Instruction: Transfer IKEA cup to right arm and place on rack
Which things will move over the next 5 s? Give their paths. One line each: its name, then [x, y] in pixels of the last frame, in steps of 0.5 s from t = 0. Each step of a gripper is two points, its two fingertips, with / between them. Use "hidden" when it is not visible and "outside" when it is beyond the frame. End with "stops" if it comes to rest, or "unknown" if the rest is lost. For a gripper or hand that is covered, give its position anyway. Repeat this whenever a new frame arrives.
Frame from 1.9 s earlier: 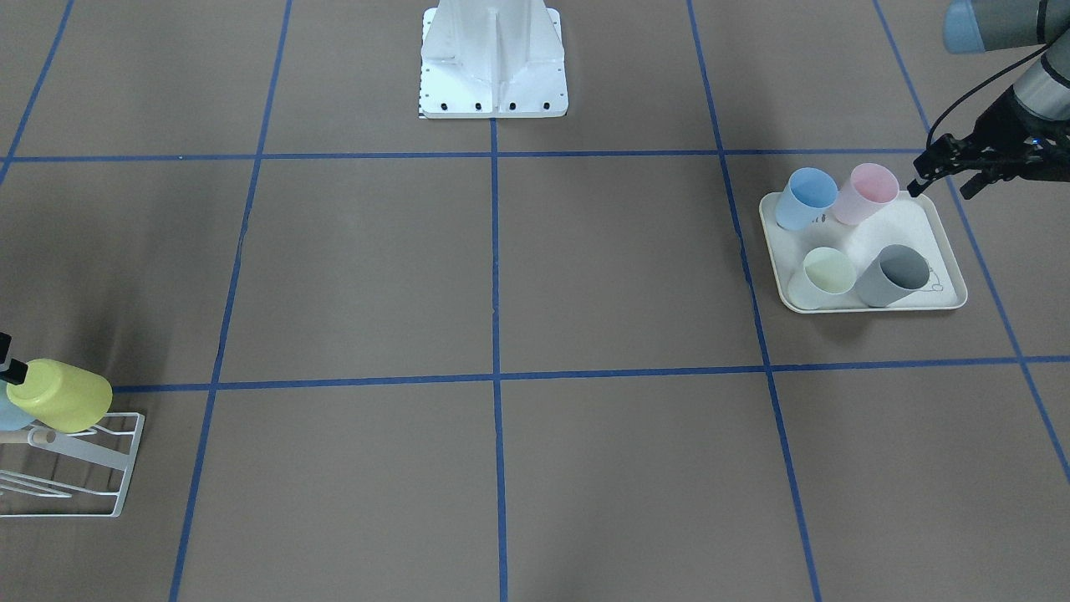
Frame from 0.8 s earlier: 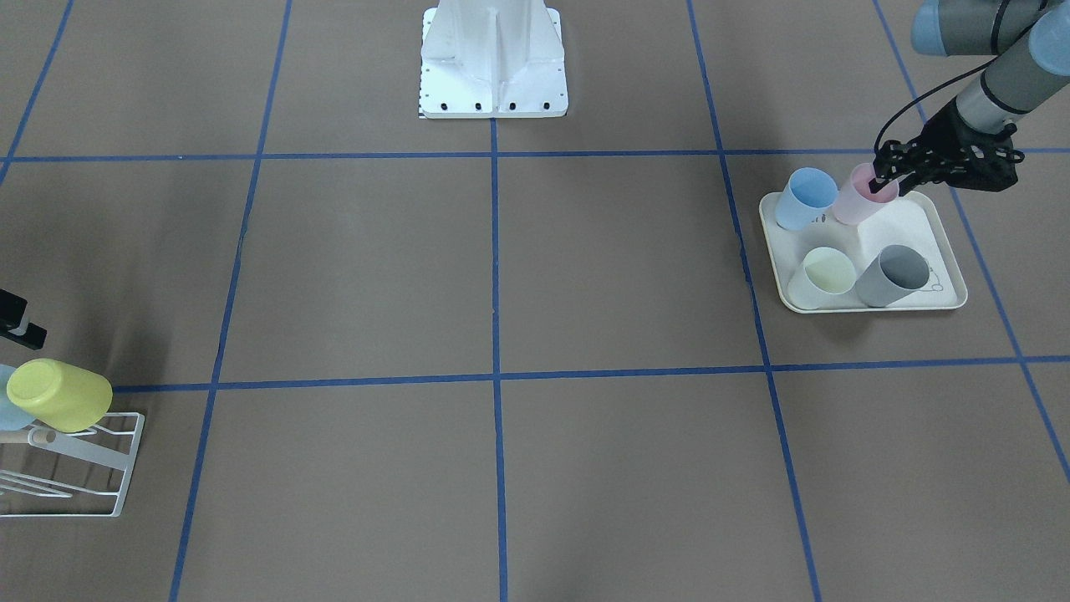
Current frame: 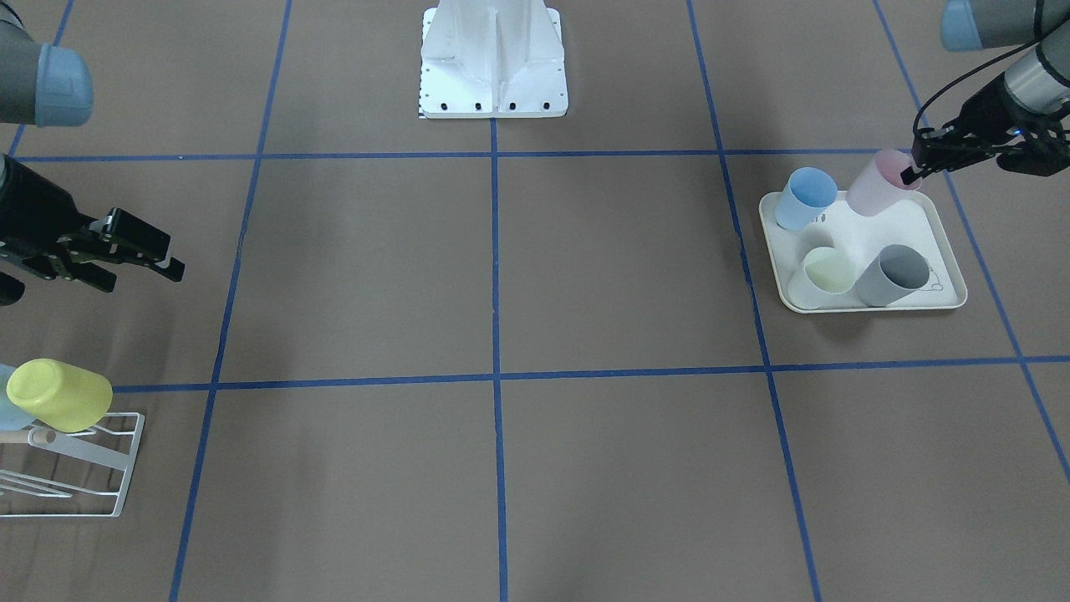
pink cup: [881, 182] [816, 169] [750, 155] [685, 141] [631, 88] [577, 33] [542, 3] [530, 1] [519, 0] [514, 2] [393, 73]
robot's left gripper: [903, 182]/[902, 182] [911, 177]/[910, 177] [814, 177]/[813, 177] [709, 143]/[709, 143] [628, 83]/[628, 82] outside outside outside outside outside [543, 8]/outside
robot's right gripper: [177, 276]/[113, 287] [277, 250]/[222, 261] [346, 191]/[309, 212] [381, 118]/[363, 155] [405, 64]/[400, 111] [424, 19]/[425, 83] outside/[475, 40] outside/[494, 29] outside/[497, 28] outside/[502, 22] outside/[482, 37]

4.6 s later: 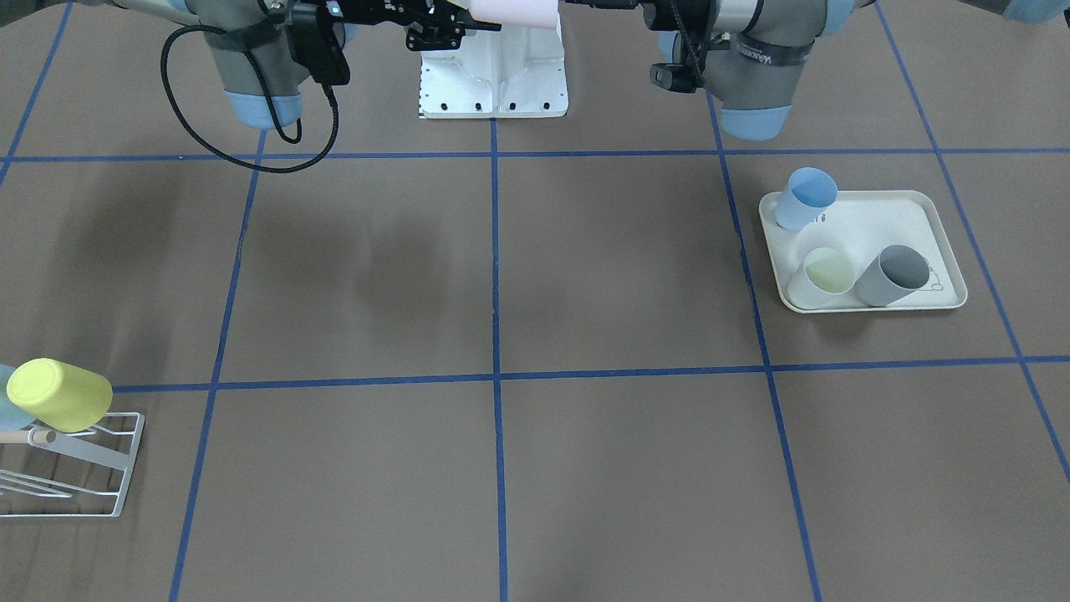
pink cup: [513, 2] [375, 84] [236, 165] [98, 247] hidden hidden hidden hidden hidden hidden hidden
robot's left gripper: outside [548, 17]/[559, 5] [581, 97]/[586, 85] [647, 183]/[637, 170] [744, 225]/[720, 208] [802, 241]/[773, 228] [832, 246]/[803, 235] stops
robot's right gripper: outside/[502, 22] outside/[474, 46] [310, 129]/[303, 170] [88, 227]/[64, 260] outside outside outside outside outside outside outside

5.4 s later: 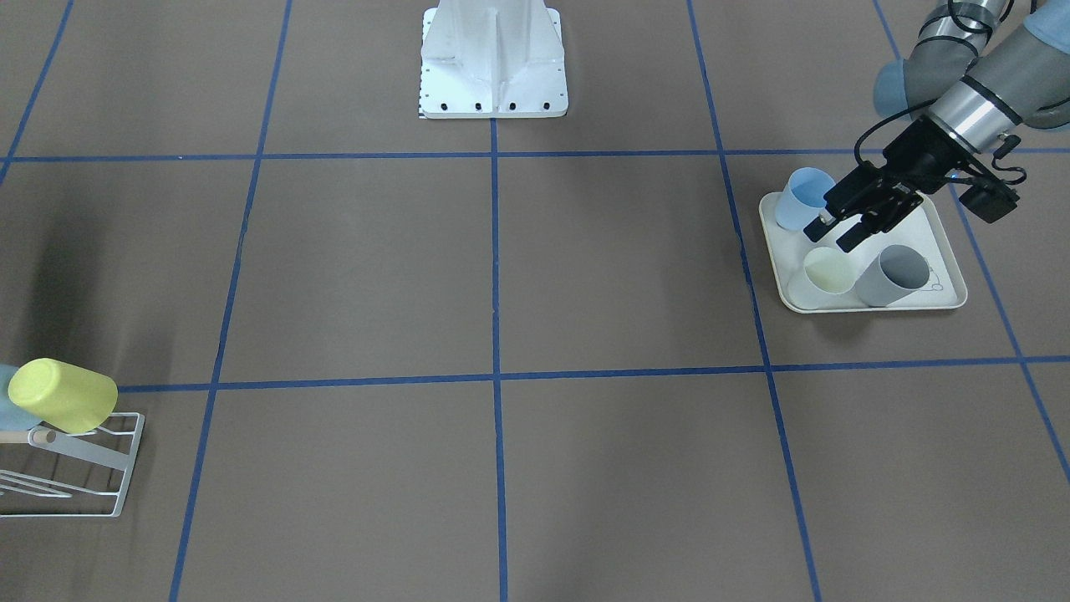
grey cup: [893, 276] [893, 276] [893, 276] [893, 276] [893, 276] [893, 276] [893, 276] [898, 269] [906, 257] [860, 240] [740, 213]
robot's left gripper: [838, 249]/[808, 238] [843, 253]/[813, 243] [903, 259]/[864, 250] [956, 245]/[911, 240] [967, 249]/[920, 251] [965, 268]/[920, 272] [947, 274]/[906, 278] [920, 277]/[912, 278] [923, 264]/[922, 264] [930, 247]/[929, 247] [835, 238]/[835, 238]
robot's right gripper: outside outside outside outside outside outside outside outside outside outside [114, 354]/[57, 362]

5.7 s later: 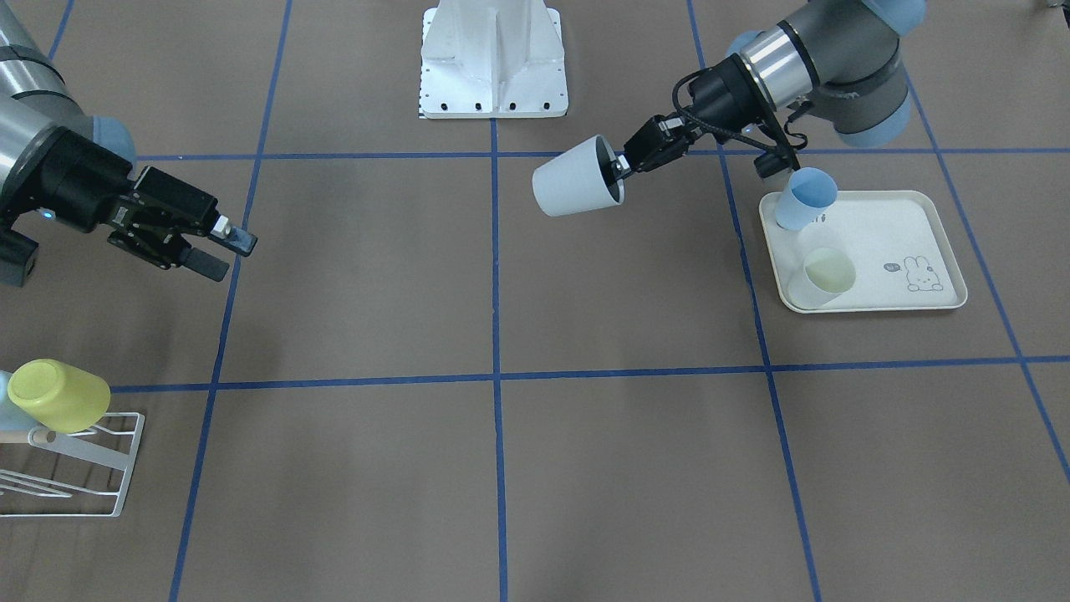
grey cup: [578, 177] [536, 134] [494, 90] [451, 47] [441, 43] [431, 41] [427, 58] [422, 75] [364, 176] hidden hidden
robot's left gripper: [603, 183]/[602, 183] [531, 114]/[531, 113] [487, 60]/[487, 59] [467, 51]/[467, 51] [450, 52]/[451, 52] [449, 50]/[449, 50] [451, 50]/[453, 46] [492, 77]/[505, 64] [580, 163]/[587, 144] [696, 239]/[680, 228] [817, 271]/[788, 266]
robot's right gripper: [254, 251]/[227, 275] [333, 142]/[337, 192] [380, 57]/[395, 123] [405, 23]/[420, 93] [410, 14]/[425, 85] [416, 21]/[428, 83] [422, 28]/[431, 78] [408, 51]/[416, 101] [364, 163]/[352, 205] [230, 298]/[195, 326] [42, 401]/outside

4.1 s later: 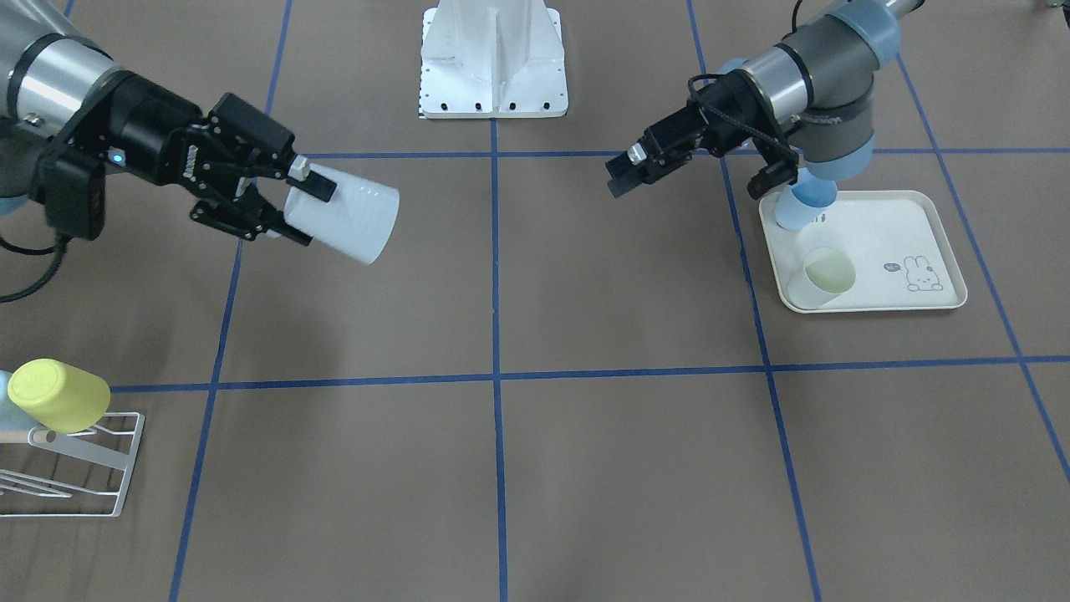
grey cup: [343, 212] hidden hidden hidden hidden hidden hidden [1, 479] [15, 483] [28, 487] [32, 488]
robot's left gripper: [611, 192]/[609, 174] [735, 251]/[715, 244] [846, 279]/[814, 274] [905, 294]/[864, 290] [912, 294]/[871, 290] [914, 292]/[874, 288] [916, 288]/[875, 284] [916, 279]/[876, 275] [920, 276]/[881, 274] [921, 274]/[880, 273] [912, 258]/[872, 261]
robot's right gripper: [329, 202]/[310, 241] [176, 334]/[133, 358] outside outside outside outside outside outside outside [5, 467]/outside [6, 470]/outside

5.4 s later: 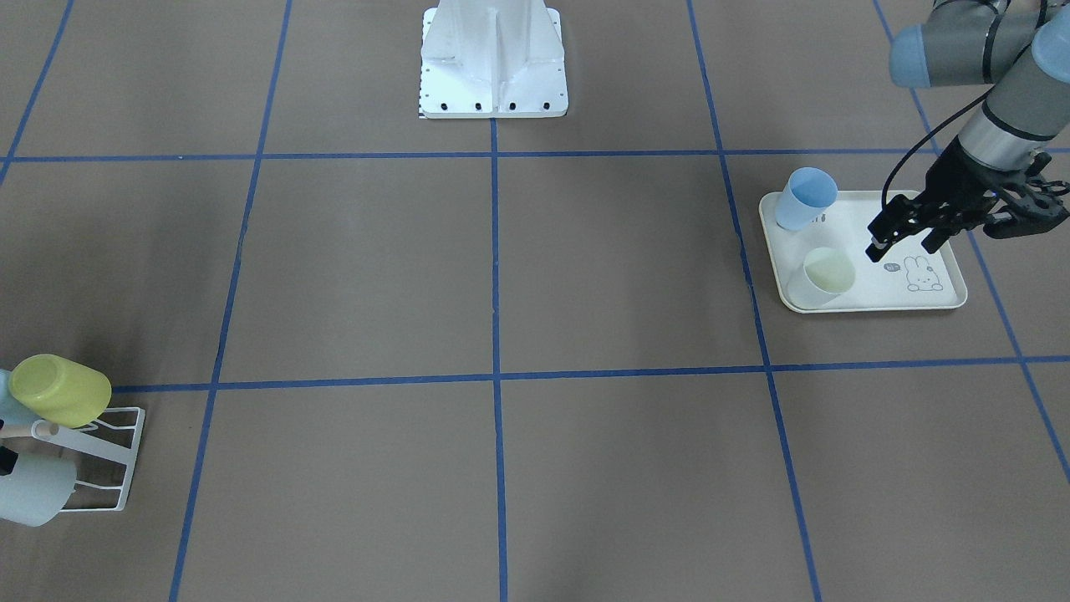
blue cup: [806, 199] [806, 199] [806, 199] [806, 199] [806, 199] [789, 200] [760, 201] [729, 201] [663, 179] [598, 158] [553, 144]
robot's left gripper: [922, 252]/[871, 258] [934, 218]/[878, 224] [887, 201]/[834, 201] [867, 194]/[814, 192] [852, 189]/[805, 191] [818, 189]/[807, 190] [817, 185]/[816, 185] [745, 197]/[743, 197] [651, 173]/[649, 174] [590, 142]/[589, 142] [568, 139]/[567, 139]
robot's right gripper: [7, 467]/outside [8, 465]/outside [8, 463]/outside [10, 461]/outside [10, 459]/outside [11, 456]/outside [31, 450]/outside [171, 398]/[100, 410] [327, 280]/[267, 297] [432, 174]/[396, 212] [460, 81]/[440, 140]

